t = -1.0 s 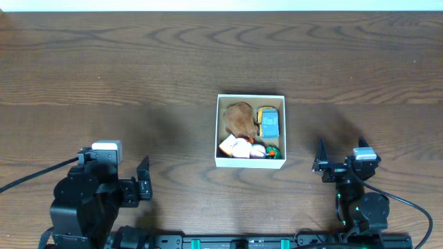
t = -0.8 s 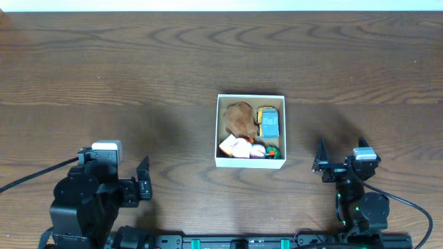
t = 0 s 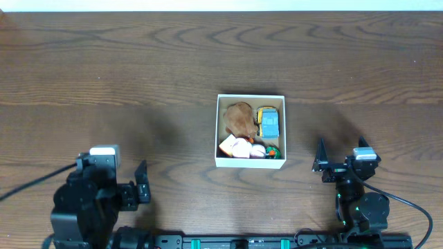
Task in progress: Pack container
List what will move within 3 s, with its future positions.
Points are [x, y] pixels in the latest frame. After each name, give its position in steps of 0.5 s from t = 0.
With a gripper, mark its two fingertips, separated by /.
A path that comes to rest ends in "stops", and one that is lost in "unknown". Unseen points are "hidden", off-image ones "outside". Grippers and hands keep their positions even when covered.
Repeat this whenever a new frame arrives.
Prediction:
robot's left gripper: [99, 163]/[143, 164] [105, 143]/[145, 141] [108, 140]/[145, 136] stops

